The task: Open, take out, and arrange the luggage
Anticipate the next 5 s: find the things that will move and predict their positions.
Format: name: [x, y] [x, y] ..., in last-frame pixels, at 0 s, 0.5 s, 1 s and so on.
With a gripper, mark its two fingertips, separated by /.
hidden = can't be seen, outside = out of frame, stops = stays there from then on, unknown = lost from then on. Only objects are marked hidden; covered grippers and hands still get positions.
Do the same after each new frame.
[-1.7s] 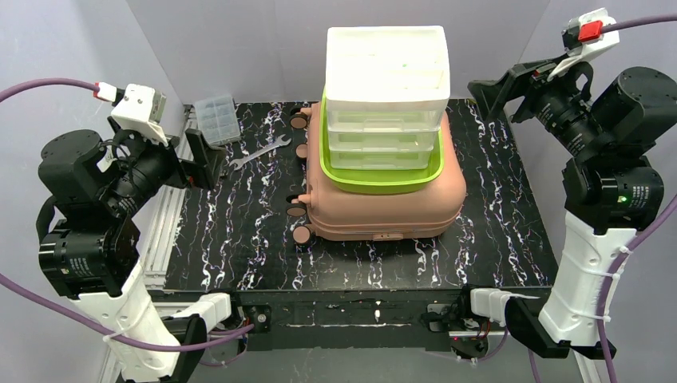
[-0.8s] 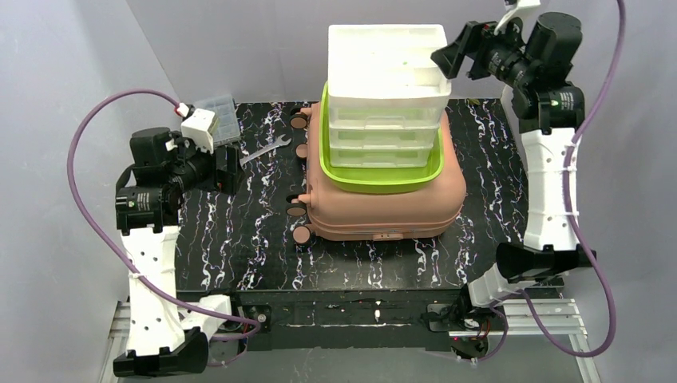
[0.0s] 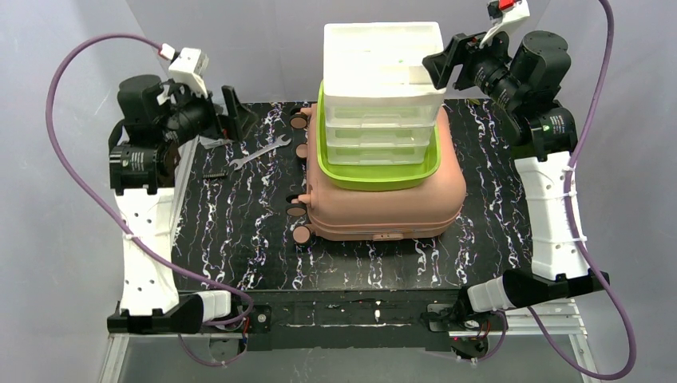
white plastic drawer organizer: [383, 93] [383, 93] [383, 93] [382, 93] [368, 94] [355, 95] [338, 94] [317, 93] stops
green plastic tray: [379, 134] [379, 134] [379, 134] [378, 134] [365, 135] [353, 136] [338, 136] [320, 134] stops
pink hard-shell suitcase: [382, 173] [382, 173] [382, 173] [381, 174] [370, 174] [360, 174] [347, 174] [333, 174] stops
robot's left gripper: [223, 108]/[257, 115] [261, 79]/[293, 84] [281, 79]/[313, 87] [233, 109]/[268, 107] [246, 131]/[276, 127] [249, 147]/[277, 142] [237, 150]/[268, 145] [221, 145]/[254, 139] [199, 73]/[238, 71] [238, 68]/[269, 69] [261, 73]/[285, 76]
robot's right gripper: [425, 57]/[454, 50] [430, 68]/[456, 59] [442, 74]/[482, 59] [470, 115]/[510, 113] [469, 139]/[503, 141] [452, 155]/[479, 153] [416, 163]/[439, 157] [403, 154]/[427, 147] [410, 71]/[441, 56] [387, 69]/[407, 60] [354, 73]/[373, 62]

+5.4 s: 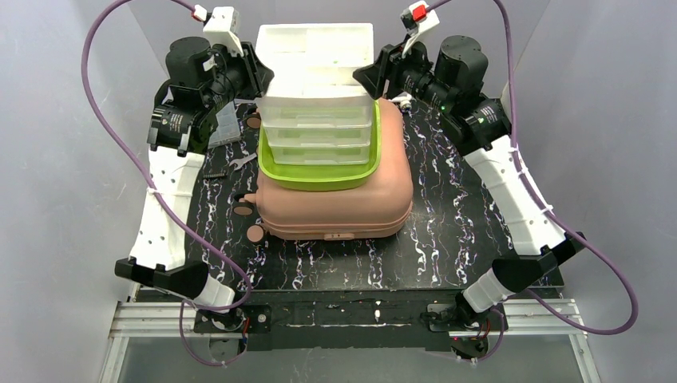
white plastic drawer organizer: [316, 93] [321, 84] [326, 75] [343, 71] [362, 68] [380, 66] [382, 66] [378, 66] [370, 65] [362, 64] [358, 63]
green plastic tray: [319, 134] [324, 129] [328, 124] [331, 123] [334, 123] [336, 123] [337, 122] [343, 116] [345, 114] [341, 118] [338, 119]
robot's left gripper: [266, 71]/[273, 71] [271, 68]/[278, 69] [275, 60]/[283, 61] [285, 43]/[293, 45] [298, 39]/[306, 42] [330, 45]/[337, 48] [330, 43]/[337, 46] [325, 45]/[333, 47] [317, 47]/[324, 48] [305, 43]/[313, 45] [306, 45]/[314, 46]
robot's right gripper: [354, 72]/[368, 64] [364, 65]/[371, 62] [372, 56]/[380, 52] [387, 36]/[396, 31] [401, 35]/[410, 30] [432, 43]/[442, 38] [434, 40]/[444, 36] [428, 40]/[436, 37] [407, 41]/[427, 33] [395, 23]/[417, 15] [411, 11]/[418, 10]

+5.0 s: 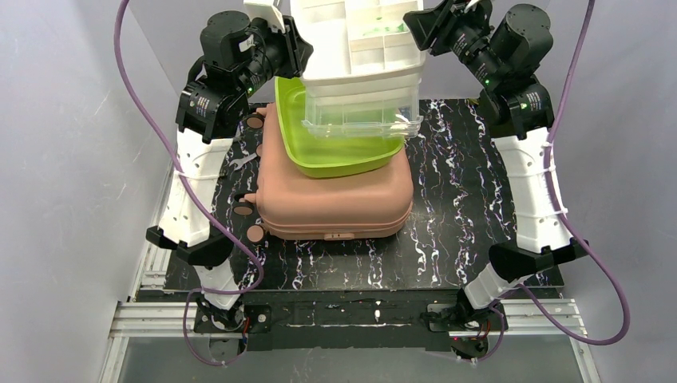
white plastic drawer organizer: [359, 63] [362, 61] [364, 62] [387, 65] [393, 69] [387, 75] [376, 76] [382, 78] [408, 76] [427, 71] [436, 70]
robot's left gripper: [305, 45]/[313, 46] [306, 43]/[314, 45] [308, 45]/[316, 47] [334, 48]/[341, 52] [335, 47]/[348, 55] [318, 38]/[350, 55] [292, 36]/[332, 49] [287, 28]/[328, 42] [247, 25]/[293, 35] [260, 63]/[301, 74] [252, 102]/[287, 112]
robot's right gripper: [406, 13]/[418, 11] [413, 8]/[415, 8] [416, 10]/[418, 10] [451, 11]/[454, 10] [455, 10]/[457, 9] [439, 17]/[441, 17] [425, 13]/[427, 12] [439, 14]/[441, 13] [490, 4]/[493, 4] [494, 7]/[497, 7] outside

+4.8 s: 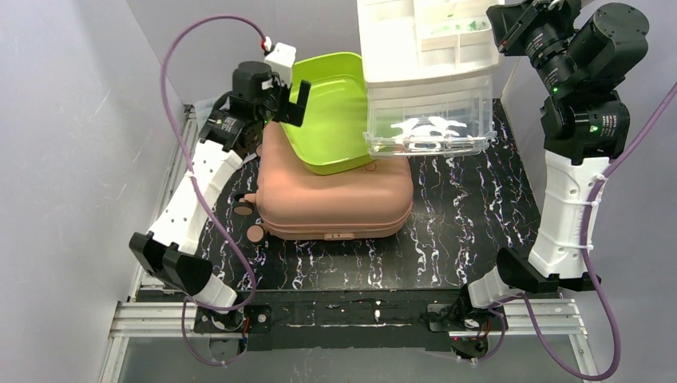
white plastic drawer organizer: [428, 72] [448, 67] [463, 77] [466, 97] [484, 104] [482, 124] [479, 142] [481, 148] [488, 148] [494, 147] [496, 147]
robot's left gripper: [263, 92]/[299, 104] [248, 101]/[284, 109] [238, 101]/[274, 107] [234, 100]/[271, 105] [234, 100]/[270, 106] [235, 103]/[271, 109] [234, 107]/[270, 113] [234, 110]/[271, 115] [232, 110]/[270, 117] [230, 118]/[267, 128] [220, 133]/[258, 144]
robot's right gripper: [497, 6]/[500, 6] outside [528, 19]/[531, 19] [515, 49]/[518, 49] [551, 63]/[554, 64] [548, 95]/[550, 97] [541, 133]/[542, 134] [533, 129]/[556, 149] [512, 103]/[549, 109] [417, 156]/[428, 147] [424, 175]/[427, 173]

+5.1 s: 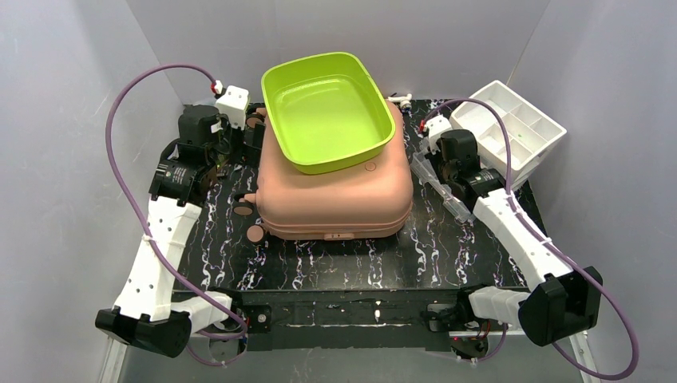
robot's right gripper: [445, 166]/[448, 165] [452, 161]/[455, 160] [462, 160]/[464, 159] [445, 153]/[447, 152] [431, 191]/[438, 186] [441, 198]/[443, 197] [454, 180]/[455, 180] [460, 172]/[461, 172] [458, 174]/[458, 174] [440, 191]/[440, 191] [452, 189]/[452, 189]

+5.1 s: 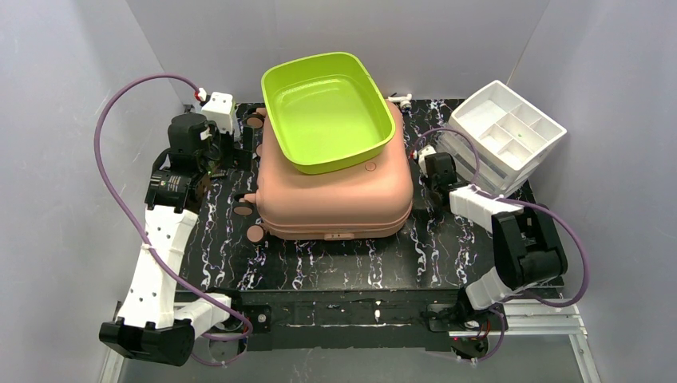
white plastic drawer organizer: [499, 145] [499, 145] [499, 145] [499, 145] [500, 145] [506, 155] [516, 171] [521, 175] stops
robot's left gripper: [211, 142]/[249, 148] [212, 142]/[250, 148] [211, 143]/[249, 148] [212, 143]/[249, 149] [212, 144]/[250, 150] [208, 123]/[247, 131] [218, 119]/[255, 127] [219, 120]/[255, 124] [222, 142]/[250, 140] [256, 158]/[257, 159] [282, 159]/[283, 159]
robot's right gripper: [452, 189]/[452, 189] [457, 183]/[457, 183] [440, 124]/[466, 109] [463, 140]/[488, 126] [482, 145]/[494, 140] [488, 149]/[488, 149] [493, 153]/[493, 153] [487, 152]/[509, 150] [453, 116]/[483, 110] [427, 129]/[451, 120] [428, 119]/[452, 110]

